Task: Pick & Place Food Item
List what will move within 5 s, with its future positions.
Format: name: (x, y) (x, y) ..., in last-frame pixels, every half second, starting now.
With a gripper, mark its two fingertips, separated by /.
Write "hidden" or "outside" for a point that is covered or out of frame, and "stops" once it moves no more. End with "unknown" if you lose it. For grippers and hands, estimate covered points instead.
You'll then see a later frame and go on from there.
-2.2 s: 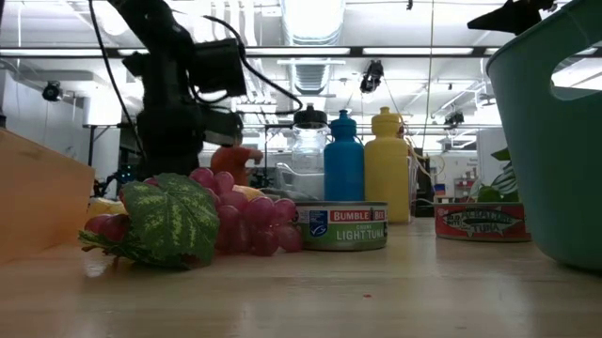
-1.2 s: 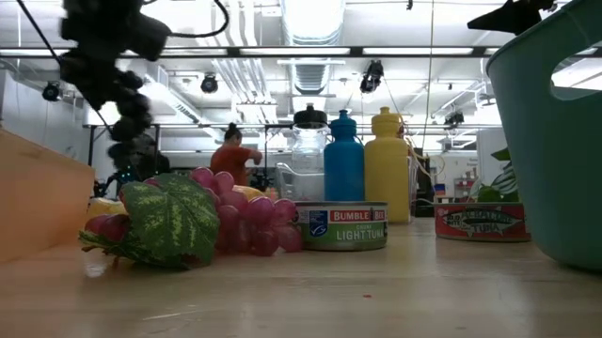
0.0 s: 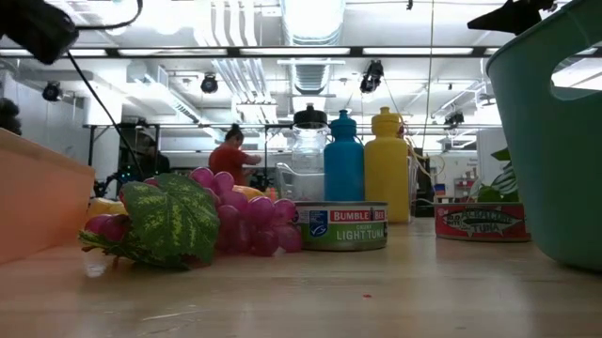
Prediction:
robot's left gripper: outside outside outside outside outside (54, 66)/(68, 1) (120, 91)/(135, 54) (85, 126)/(131, 110) (75, 181)/(142, 167) (54, 206)/(131, 196) (56, 230)/(129, 222)

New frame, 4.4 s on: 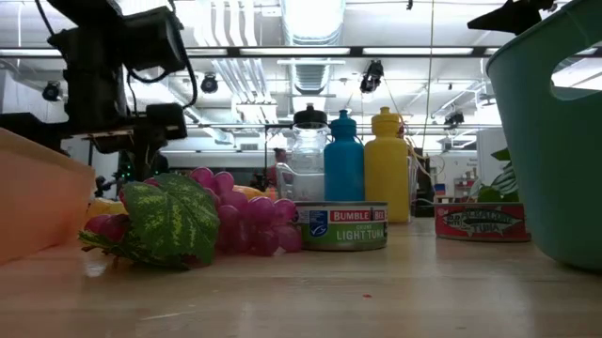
yellow banana: (119, 215) (113, 217) (108, 219) (112, 197) (130, 141) (92, 51) (28, 53) (17, 75) (19, 135) stops
robot's left gripper: (62, 197)/(135, 185) (57, 230)/(133, 221) (64, 230)/(103, 227) (90, 224)/(106, 221) (112, 170)/(125, 166) (77, 63)/(91, 59) outside outside outside outside outside

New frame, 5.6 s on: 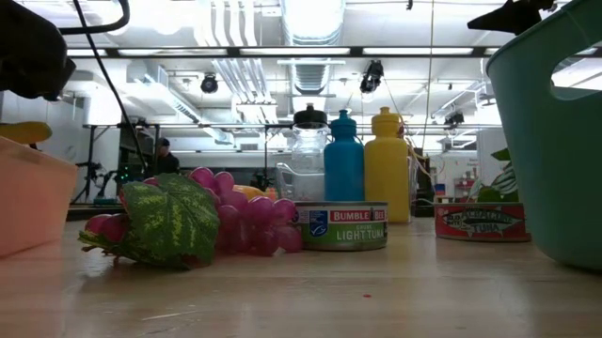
robot's left gripper: outside outside outside outside (17, 68)/(45, 26) (135, 71)/(150, 36) (167, 99)/(162, 73) (177, 151)/(157, 143) (187, 166)/(173, 162) (174, 197)/(161, 194) (171, 203)/(162, 199)

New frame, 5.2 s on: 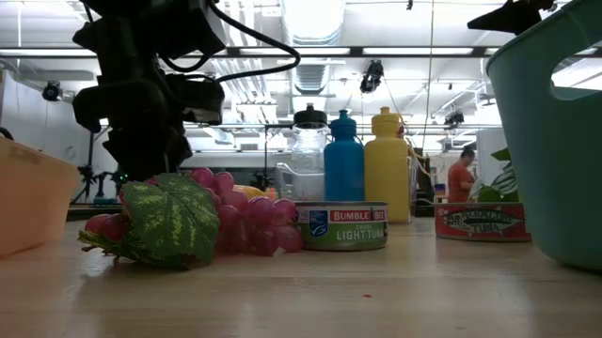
brown potato: hidden hidden (102, 39) (4, 4) hidden hidden hidden hidden hidden hidden hidden
robot's left gripper: (171, 202)/(163, 198) (173, 138)/(166, 127) (115, 32)/outside outside outside outside outside outside outside outside outside

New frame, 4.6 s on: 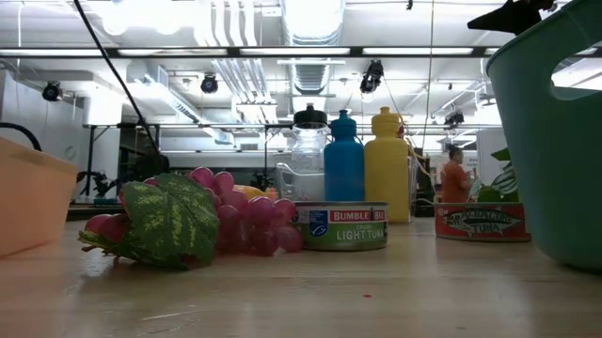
golden bread roll: (213, 205) (213, 205) (213, 205) (213, 205) (213, 205) (210, 205) (209, 203) (208, 197) (190, 167) (102, 94) (49, 51)
robot's left gripper: outside (96, 7)/outside (191, 50)/(226, 3) (216, 105)/(259, 73) (211, 147)/(255, 120) (197, 187)/(240, 167) (185, 219)/(227, 200) (200, 214)/(225, 202) (194, 175)/(220, 157) (116, 83)/(141, 61) outside/(4, 42)

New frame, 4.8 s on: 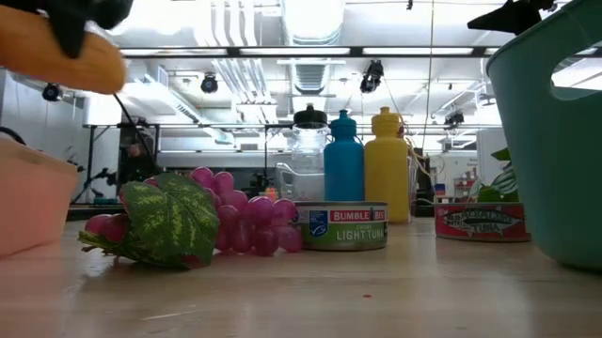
golden bread roll: (49, 51) hidden hidden (0, 79) (0, 78) (0, 79) hidden hidden hidden hidden hidden
robot's left gripper: (35, 62)/(63, 42) outside outside outside outside outside outside outside/(39, 1) (150, 33)/outside (174, 104)/(208, 67) (174, 163)/(206, 148)

